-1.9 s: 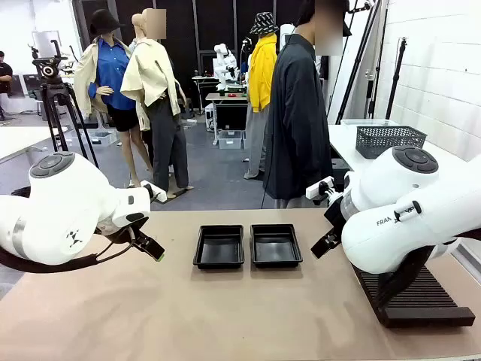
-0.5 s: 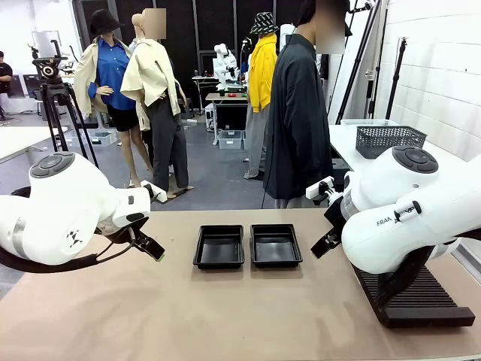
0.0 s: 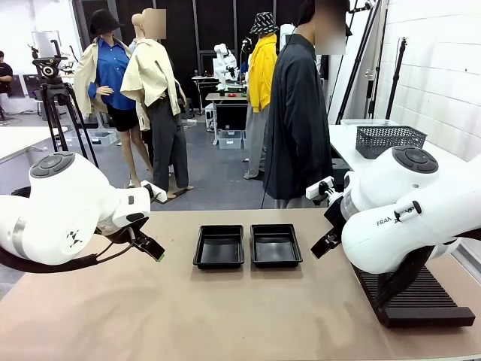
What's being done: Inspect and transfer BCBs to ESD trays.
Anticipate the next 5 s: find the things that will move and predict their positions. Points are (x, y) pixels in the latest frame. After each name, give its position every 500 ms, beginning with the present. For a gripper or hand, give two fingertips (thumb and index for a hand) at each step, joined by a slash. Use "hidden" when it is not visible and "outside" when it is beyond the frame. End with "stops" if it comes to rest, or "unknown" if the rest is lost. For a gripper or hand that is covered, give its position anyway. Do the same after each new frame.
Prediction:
green circuit board: hidden hidden hidden hidden hidden hidden hidden (391, 138) (389, 104) (388, 93) (386, 92)
hand on the left: outside outside (323, 188)/(320, 194) (371, 118)/(373, 126) (391, 140)/(395, 146) (392, 144)/(397, 149) (392, 144)/(397, 149) (392, 132)/(394, 136) (390, 101)/(392, 105) (389, 95)/(391, 97) (389, 87)/(394, 95)
robot's left gripper: (159, 258)/(136, 243) (159, 255)/(135, 241) (140, 225)/(120, 220) (112, 198)/(106, 208) (69, 183)/(77, 205) (48, 179)/(61, 201) stops
robot's right gripper: (339, 238)/(315, 254) (339, 234)/(315, 250) (336, 207)/(314, 210) (355, 181)/(346, 169) (399, 184)/(410, 167) (421, 193)/(435, 174) stops

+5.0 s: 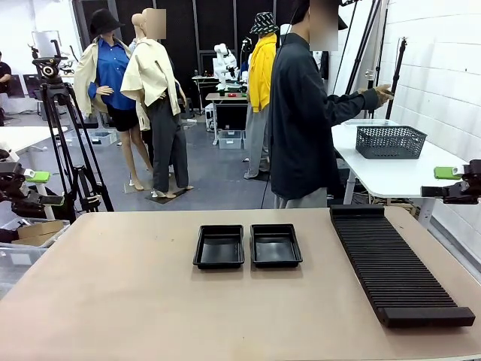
green circuit board: (386, 92) (384, 92) (382, 95) (380, 99) (379, 99) (380, 96) (356, 112) (301, 148) (352, 204) (380, 234) (381, 239)
hand on the left: (389, 87)/(394, 95) (386, 92)/(391, 97) (381, 101)/(383, 104) (376, 109)/(373, 113) (375, 108)/(373, 112) (374, 105)/(373, 109) (352, 113)/(356, 117) (295, 141)/(298, 147) (348, 193)/(351, 202) (380, 223)/(385, 231) (383, 228)/(388, 238)
hand on the right: (368, 89)/(376, 92) (371, 90)/(377, 93) (377, 91)/(379, 95) (384, 90)/(381, 96) (383, 90)/(381, 96) (377, 95)/(377, 99) outside (327, 138)/(325, 147) (336, 147)/(334, 158) (333, 153)/(335, 162) (333, 153)/(335, 162)

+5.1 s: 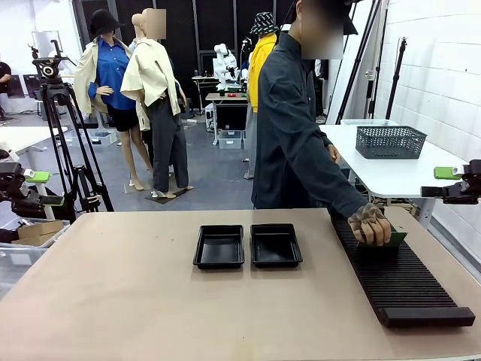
hand on the left: (384, 229)/(389, 240) (383, 227)/(392, 235) (342, 173)/(346, 184) (286, 200)/(283, 203) (278, 199)/(274, 200) (306, 198)/(303, 201) (319, 198)/(316, 203) (307, 199)/(303, 203) (310, 186)/(307, 191) (342, 153)/(341, 160) (382, 142)/(385, 149)
hand on the right: (333, 153)/(335, 162) (332, 152)/(334, 161) (335, 148)/(337, 156) (336, 142)/(333, 150) (336, 141)/(334, 150) (339, 140)/(336, 148) (340, 140)/(335, 147) (335, 139)/(332, 146) (332, 137)/(329, 143) (333, 131)/(331, 137) (339, 133)/(336, 139)

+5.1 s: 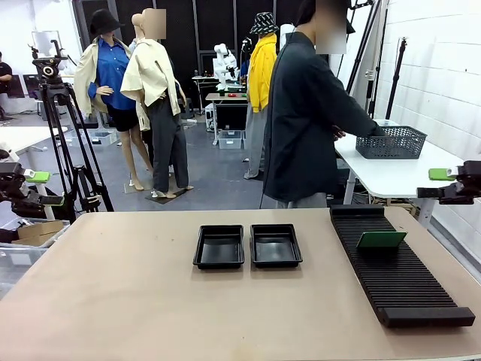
green circuit board: hidden hidden (395, 136) (394, 99) (395, 96) hidden hidden hidden (388, 99) (388, 101) (392, 95)
hand on the left: (390, 141)/(394, 147) (393, 144)/(398, 150) (396, 129)/(396, 135) (397, 98)/(400, 102) (398, 102)/(401, 108) (395, 103)/(398, 108) outside outside (396, 102)/(404, 102) (402, 99)/(409, 98) (407, 92)/(414, 95)
hand on the right: (340, 133)/(337, 139) (344, 133)/(340, 138) (345, 131)/(342, 135) outside (374, 97)/(380, 99) (377, 96)/(382, 99) (378, 96)/(383, 99) (380, 95)/(385, 100) (383, 93)/(387, 101) (384, 99)/(383, 103) (378, 99)/(382, 102)
robot's right gripper: (418, 193)/(429, 175) (395, 188)/(400, 172) (374, 194)/(380, 189) (374, 201)/(384, 210) (373, 201)/(383, 214) (374, 197)/(383, 210) (378, 200)/(386, 213) (381, 206)/(389, 219) (384, 218)/(392, 232) (380, 224)/(389, 239) (376, 225)/(384, 240)

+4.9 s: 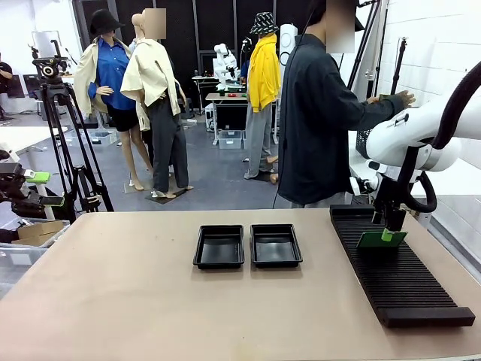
green circuit board: (381, 240) (381, 239) (379, 237) (379, 236) (379, 236) (379, 230) (376, 217) (369, 207) (357, 203) (339, 202) (313, 206)
green circuit board: (388, 97) (403, 91) (403, 93) (388, 102) hidden hidden hidden hidden hidden hidden hidden
hand on the left: (406, 92)/(414, 96) (410, 90)/(415, 90) (410, 91)/(414, 95) (411, 101)/(417, 104) (396, 115)/(402, 117) outside outside outside outside (291, 194)/(286, 197) (297, 189)/(294, 194)
hand on the right: (378, 99)/(382, 102) outside outside (376, 101)/(375, 107) outside outside outside (365, 96)/(363, 102) outside outside outside
robot's right gripper: (376, 224)/(385, 240) (375, 229)/(382, 240) (377, 235)/(378, 238) (378, 236)/(378, 237) (378, 236)/(378, 237) (378, 232)/(378, 232) (374, 217)/(375, 217) (373, 205)/(373, 205) (359, 200)/(359, 200) (339, 206)/(338, 206) (311, 211)/(311, 211)

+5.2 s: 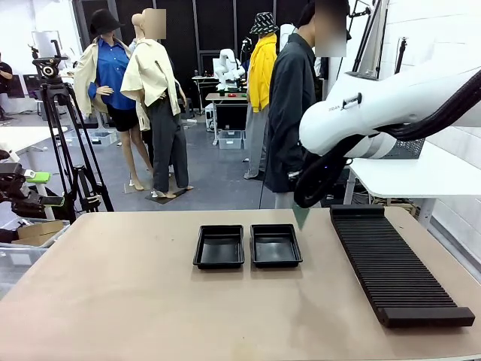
green circuit board: (302, 208) (265, 214) (241, 223) (228, 233) (221, 243) (214, 246) (212, 243) (212, 241) (212, 244) (216, 247) (221, 251)
robot's right gripper: (302, 205)/(301, 205) (264, 207)/(264, 206) (240, 217)/(239, 217) (230, 224)/(230, 224) (223, 235)/(222, 235) (217, 238)/(216, 238) (216, 232)/(215, 231) (215, 232)/(215, 232) (215, 232)/(214, 232) (220, 238)/(210, 232) (230, 235)/(208, 222)

